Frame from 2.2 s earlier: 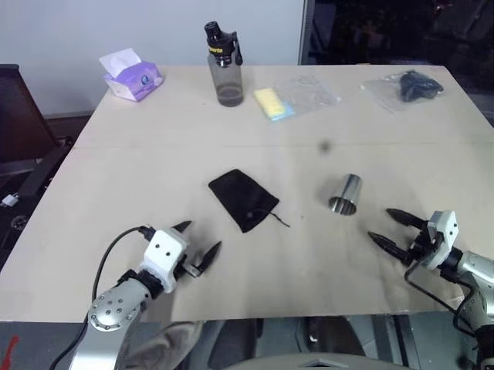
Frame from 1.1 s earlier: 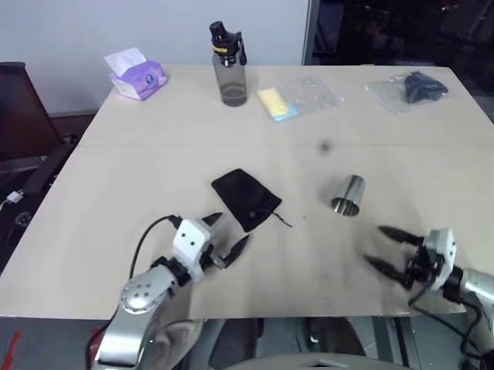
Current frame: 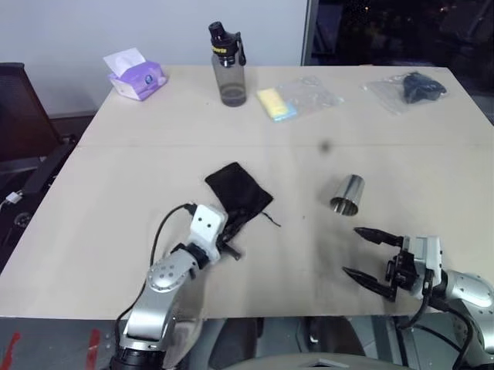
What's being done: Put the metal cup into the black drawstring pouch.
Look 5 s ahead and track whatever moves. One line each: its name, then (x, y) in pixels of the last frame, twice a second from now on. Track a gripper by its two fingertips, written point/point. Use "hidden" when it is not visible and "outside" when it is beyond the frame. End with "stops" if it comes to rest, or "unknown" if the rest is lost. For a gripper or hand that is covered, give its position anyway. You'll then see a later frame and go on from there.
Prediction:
black drawstring pouch: (239, 193) (244, 187) (253, 187) (255, 187) (256, 187) (256, 187) (255, 188) (254, 187) (253, 182) (255, 164) (256, 160)
metal cup: (346, 194) (348, 195) (342, 194) (335, 196) (328, 200) (323, 203) (322, 203) (320, 203) stops
left gripper: (242, 210)/(246, 213) (248, 195)/(252, 198) (254, 191)/(258, 193) (245, 190)/(255, 191) (232, 188)/(249, 187) (221, 187)/(246, 191) (230, 187)/(253, 216) (250, 191)/(261, 216) (253, 192)/(257, 197) (253, 164)/(257, 167) (253, 156)/(256, 158)
right gripper: (354, 229)/(342, 267) (363, 208)/(341, 234) (359, 200)/(352, 207) (349, 201)/(346, 205) (339, 205)/(336, 209) (331, 207)/(326, 214) (330, 209)/(317, 229) (326, 215)/(311, 238) (328, 215)/(312, 237) (329, 201)/(309, 219) (328, 190)/(304, 206)

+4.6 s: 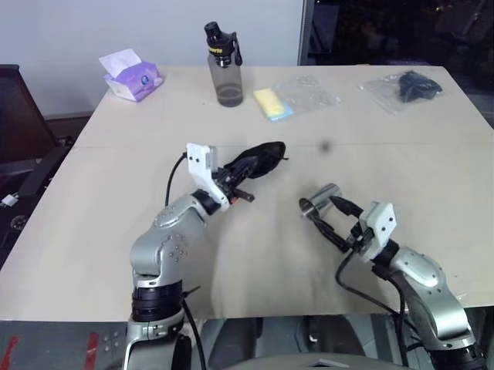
black drawstring pouch: (255, 160) (256, 160) (257, 160) (258, 160) (263, 167) (265, 174) (263, 174) (267, 172) (274, 170) (282, 169) (284, 170)
metal cup: (320, 202) (318, 200) (326, 195) (310, 178) (293, 173) (290, 186) (282, 187) (278, 184) (280, 183) (282, 182) (284, 182)
left gripper: (253, 157)/(257, 160) (252, 156)/(256, 158) (254, 156)/(257, 159) (254, 157)/(258, 159) (260, 163)/(264, 165) (266, 166)/(270, 168) (274, 170)/(278, 173) (279, 172)/(283, 175) (278, 169)/(282, 172) (277, 166)/(281, 169) (280, 166)/(284, 168)
right gripper: (330, 197)/(308, 214) (327, 188)/(303, 204) (337, 187)/(325, 198) (326, 171)/(320, 182) (311, 165)/(307, 178) (304, 176)/(301, 189) (296, 177)/(293, 187) (303, 172)/(294, 184) (319, 169)/(304, 186) (336, 166)/(313, 188) (312, 163)/(292, 184)

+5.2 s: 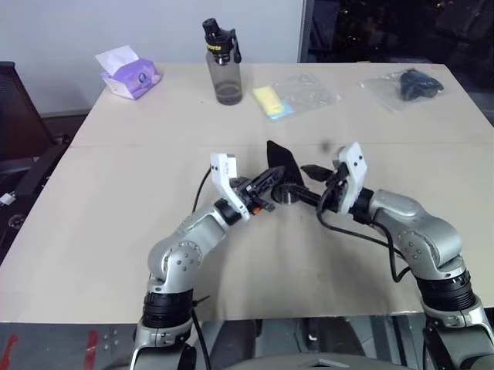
right gripper: (300, 167)/(283, 186) (298, 177)/(295, 180) (303, 179)/(298, 186) (297, 180)/(294, 186) (293, 177)/(289, 183) (295, 161)/(292, 165) (300, 166)/(297, 168) (294, 180)/(290, 185) (285, 182)/(281, 187) (280, 183)/(277, 188) (276, 184)/(272, 188)

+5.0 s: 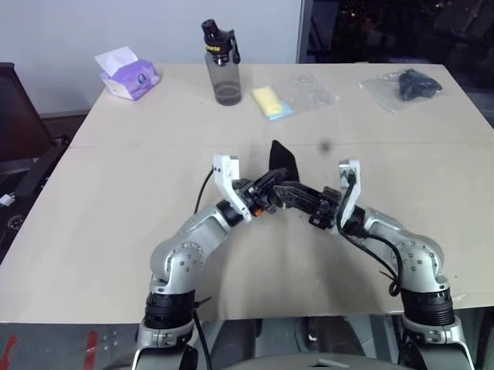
black drawstring pouch: (283, 173) (283, 173) (279, 172) (285, 169) (292, 164) (292, 164) (291, 162) (312, 124) (312, 110) (295, 123) (275, 134)
metal cup: (283, 185) (283, 185) (283, 183) (288, 180) (292, 171) (293, 171) (291, 169) hidden hidden hidden hidden
left gripper: (283, 168)/(287, 170) (283, 168)/(287, 170) (283, 169)/(287, 171) (286, 166)/(290, 168) (284, 125)/(303, 144) (290, 104)/(308, 125) (294, 108)/(303, 118) (297, 131)/(301, 134) (293, 120)/(301, 126) (291, 87)/(307, 98) (285, 67)/(305, 80)
right gripper: (276, 184)/(272, 188) (279, 188)/(276, 192) (291, 181)/(289, 185) (310, 139)/(308, 142) (301, 98)/(298, 102) (291, 90)/(288, 93) (285, 83)/(283, 86) (311, 16)/(308, 17) (312, 0)/(309, 0) (287, 0)/(284, 0) (277, 0)/(274, 0)

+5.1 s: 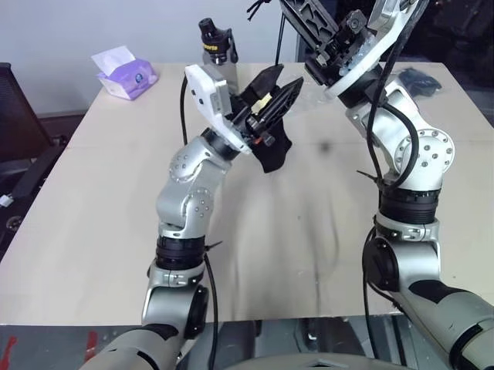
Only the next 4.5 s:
black drawstring pouch: (271, 136) (290, 131) (294, 132) (281, 128) (279, 142) (279, 151) (255, 161) (232, 171) (269, 184) (272, 186)
left gripper: (283, 65)/(303, 78) (292, 72)/(311, 87) (283, 60)/(305, 78) (283, 68)/(301, 83) (293, 84)/(301, 90) (297, 107)/(305, 113) (252, 128)/(266, 144) (207, 150)/(227, 174) (193, 175)/(218, 190) (184, 207)/(208, 224)
right gripper: (277, 0)/(274, 0) (282, 0)/(279, 0) (296, 0)/(293, 1) (276, 0)/(273, 0) (279, 0)/(276, 0) (340, 0)/(337, 0) (324, 0)/(321, 0) (308, 0)/(305, 0) (343, 142)/(338, 148) (377, 211)/(366, 230)

